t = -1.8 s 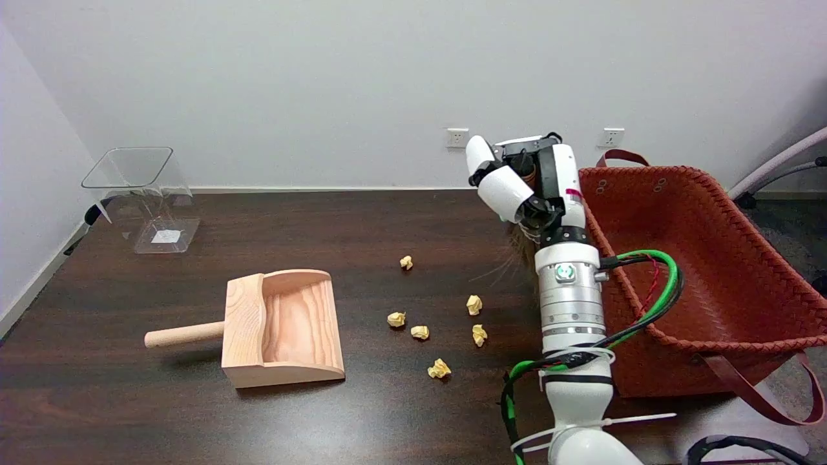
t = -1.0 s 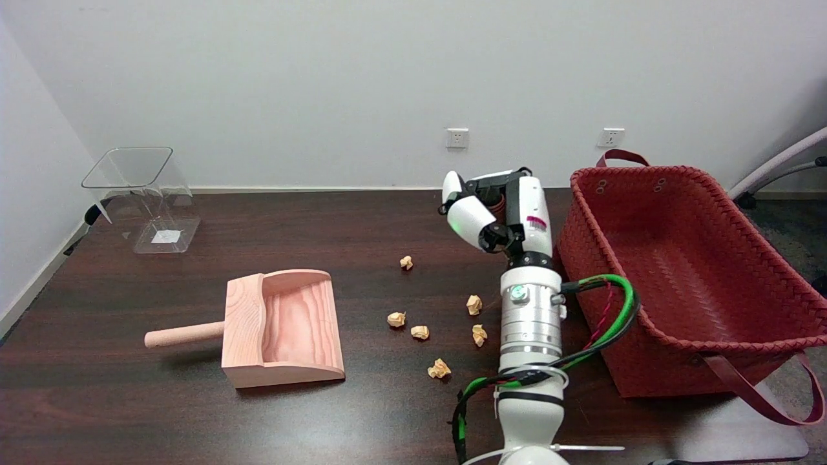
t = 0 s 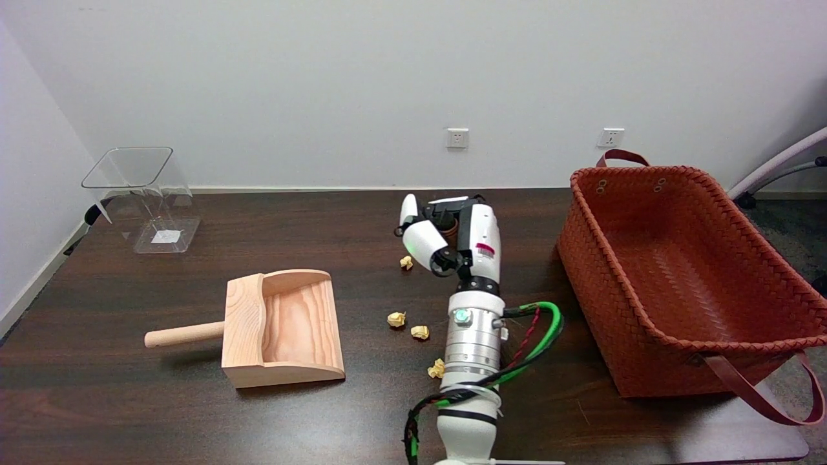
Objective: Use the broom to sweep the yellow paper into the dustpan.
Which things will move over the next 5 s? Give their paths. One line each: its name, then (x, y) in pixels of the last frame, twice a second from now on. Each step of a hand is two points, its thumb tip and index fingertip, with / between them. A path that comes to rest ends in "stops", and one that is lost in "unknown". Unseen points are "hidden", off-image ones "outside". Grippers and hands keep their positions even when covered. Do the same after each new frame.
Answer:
brown hand broom: (470, 285) (448, 291) (429, 291) (418, 286) (407, 276) (403, 266) (405, 271) (409, 285) (412, 299) (403, 301) (385, 294)
crumpled yellow paper ball: (439, 369) hidden (439, 369) (434, 374) (428, 377) (426, 378) (426, 378) (426, 378) (425, 378) (419, 378) (408, 377)
white five-fingered robot hand: (410, 196)/(428, 222) (388, 192)/(403, 220) (372, 186)/(385, 212) (364, 181)/(375, 209) (357, 170)/(368, 199) (355, 155)/(365, 184) (352, 159)/(363, 188) (349, 175)/(361, 204) (345, 192)/(359, 220) (336, 191)/(349, 220) (324, 179)/(334, 210)

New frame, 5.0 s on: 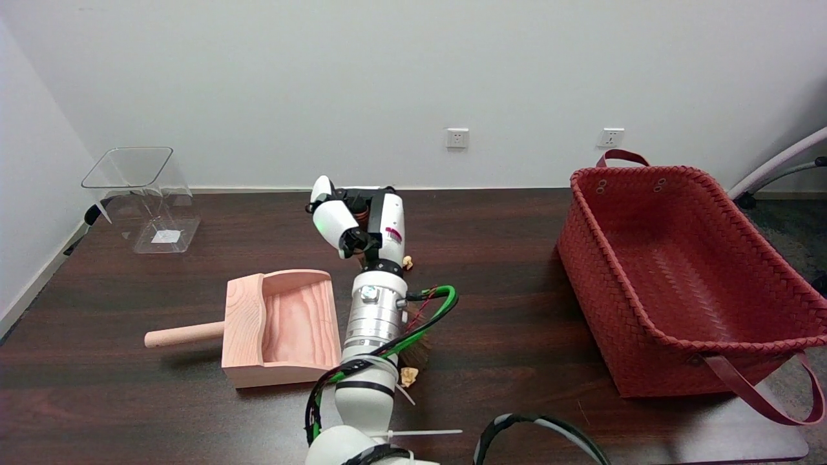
brown hand broom: (384, 293) (357, 291) (329, 285) (316, 273) (343, 246) (400, 199) (451, 179) (469, 199) (454, 231) (421, 249) (374, 260)
crumpled yellow paper ball: (406, 262) (406, 262) (406, 262) (406, 262) hidden hidden (406, 262) (406, 262) (405, 262) (399, 265) (360, 283)
crumpled yellow paper ball: hidden hidden (305, 325) (282, 332) (270, 335) stops
crumpled yellow paper ball: hidden hidden (309, 333) (289, 338) (279, 341) stops
white five-fingered robot hand: (323, 178)/(333, 209) (326, 174)/(325, 214) (328, 164)/(318, 210) (331, 143)/(318, 192) (338, 112)/(333, 163) (370, 77)/(369, 126) (418, 70)/(424, 116) (446, 95)/(448, 139) (432, 131)/(434, 173) (392, 156)/(394, 198) (356, 154)/(359, 198)

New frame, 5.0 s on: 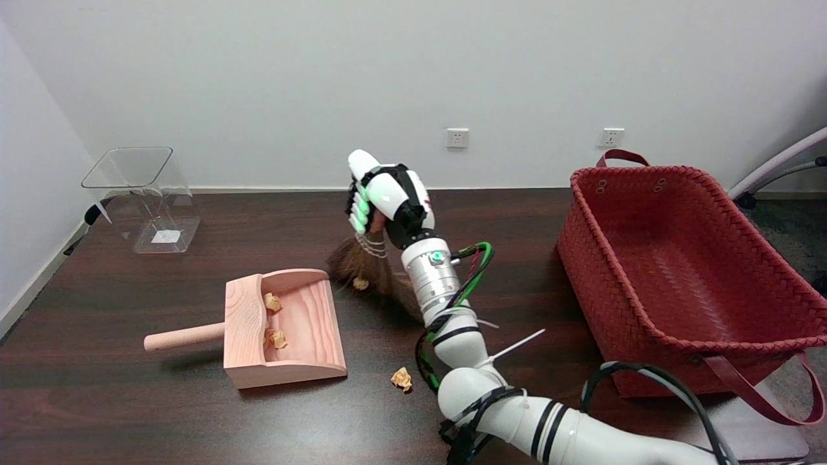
brown hand broom: (377, 258) (329, 279) (303, 281) (343, 252) (412, 230) (452, 254) (480, 288) (474, 315) (462, 320) (449, 311) (448, 326)
crumpled yellow paper ball: (279, 341) (276, 343) (269, 348) (264, 351) stops
white five-fingered robot hand: (358, 154)/(360, 198) (335, 160)/(332, 201) (322, 150)/(316, 192) (346, 115)/(341, 165) (401, 94)/(394, 149) (434, 121)/(428, 177) (454, 156)/(450, 211) (438, 187)/(435, 232) (419, 197)/(415, 234) (407, 190)/(401, 225) (403, 202)/(396, 236)

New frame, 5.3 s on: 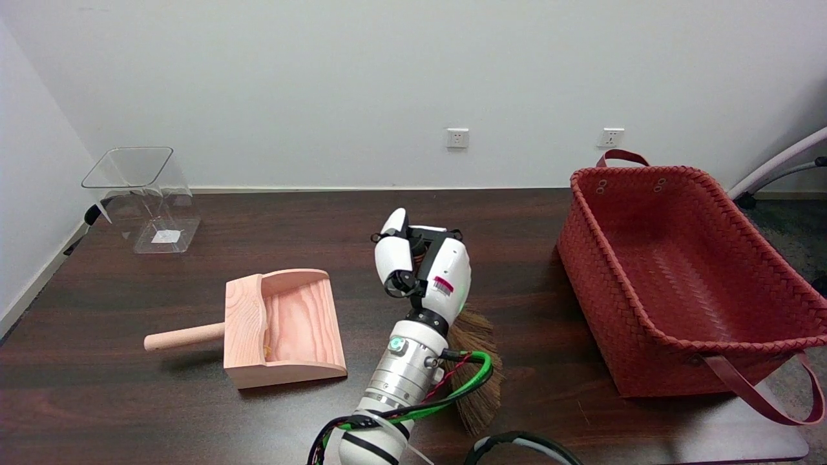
brown hand broom: (448, 336) (439, 329) (428, 327) (419, 323) (416, 313) (416, 305) (408, 299) (387, 286) (375, 274) (383, 274) (391, 274)
white five-fingered robot hand: (401, 211)/(394, 244) (393, 204)/(388, 239) (395, 196)/(386, 236) (402, 191)/(389, 235) (412, 183)/(396, 231) (421, 177)/(404, 226) (429, 173)/(409, 222) (428, 160)/(404, 212) (411, 151)/(390, 202) (381, 156)/(373, 202) (352, 162)/(356, 203)

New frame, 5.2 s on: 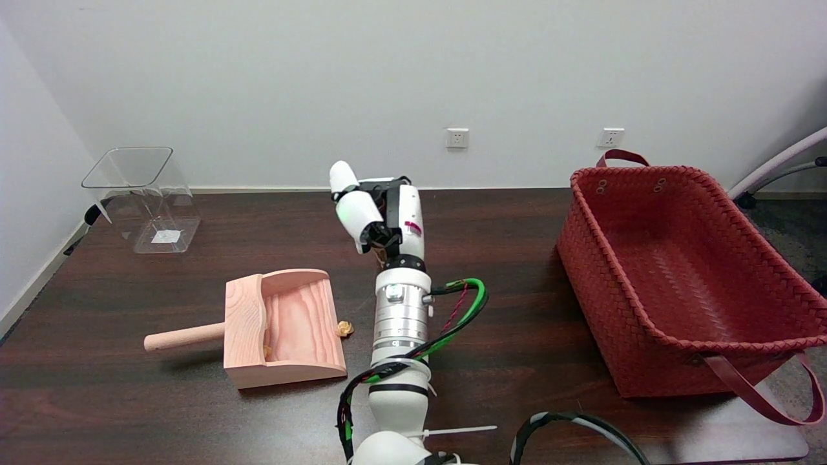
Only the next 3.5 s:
brown hand broom: (394, 274) (385, 287) (357, 288) (321, 286) (302, 266) (317, 244) (346, 218) (364, 201)
white five-fingered robot hand: (340, 164)/(349, 203) (323, 174)/(335, 211) (298, 168)/(310, 207) (273, 160)/(285, 203) (272, 132)/(277, 181) (282, 105)/(288, 157) (301, 74)/(308, 128) (313, 56)/(320, 110)

